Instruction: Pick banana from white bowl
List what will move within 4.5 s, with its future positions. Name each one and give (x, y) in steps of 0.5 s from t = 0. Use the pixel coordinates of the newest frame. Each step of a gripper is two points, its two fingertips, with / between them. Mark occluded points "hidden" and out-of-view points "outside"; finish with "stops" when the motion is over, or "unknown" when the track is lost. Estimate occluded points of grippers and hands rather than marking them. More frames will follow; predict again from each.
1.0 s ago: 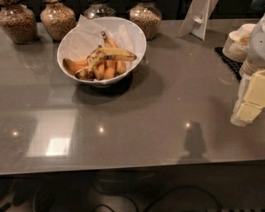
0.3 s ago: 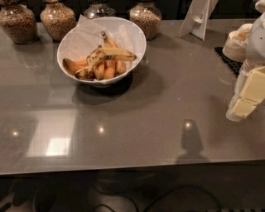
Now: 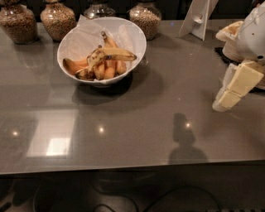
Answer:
robot gripper: (218, 108)/(218, 36) (175, 83)/(179, 20) (161, 75)/(165, 15) (149, 69)/(151, 7) (137, 64)/(139, 11) (125, 60)/(126, 22) (114, 55)/(114, 32) (114, 62)/(113, 38) (112, 64)/(111, 45) (112, 62)/(112, 45)

